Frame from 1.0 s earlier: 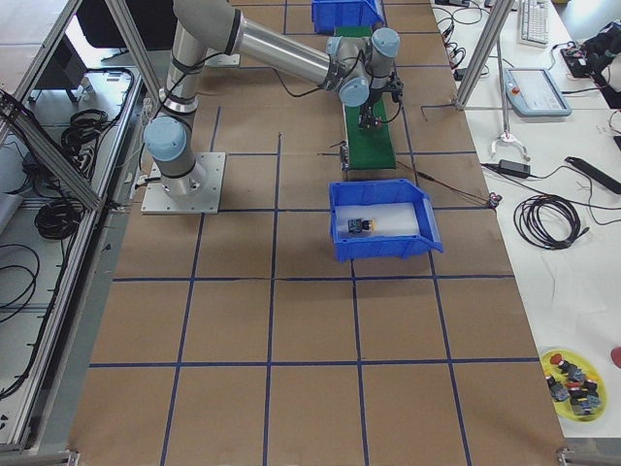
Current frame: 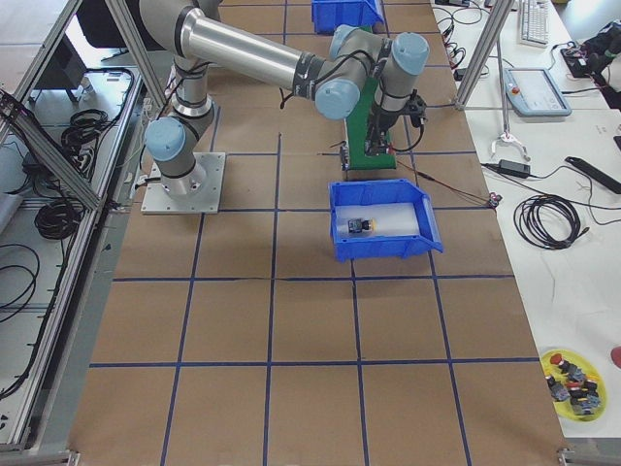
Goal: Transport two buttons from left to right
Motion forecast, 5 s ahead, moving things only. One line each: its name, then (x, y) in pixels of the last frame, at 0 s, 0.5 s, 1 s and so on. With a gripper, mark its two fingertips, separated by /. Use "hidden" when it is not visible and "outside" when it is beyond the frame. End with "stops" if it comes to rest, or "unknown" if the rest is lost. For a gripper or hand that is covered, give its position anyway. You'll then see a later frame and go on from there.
red-capped push button: (377, 148) (393, 195) (394, 209) (392, 216) (391, 221) stops
robot's right gripper: (368, 142)/(370, 153) (384, 192)/(388, 204) (387, 213)/(391, 224) (385, 214)/(389, 225) (382, 218)/(386, 228) (383, 213)/(388, 227) (385, 202)/(393, 227) (387, 181)/(397, 207) (378, 131)/(386, 156) (367, 86)/(370, 108) (339, 64)/(340, 84)

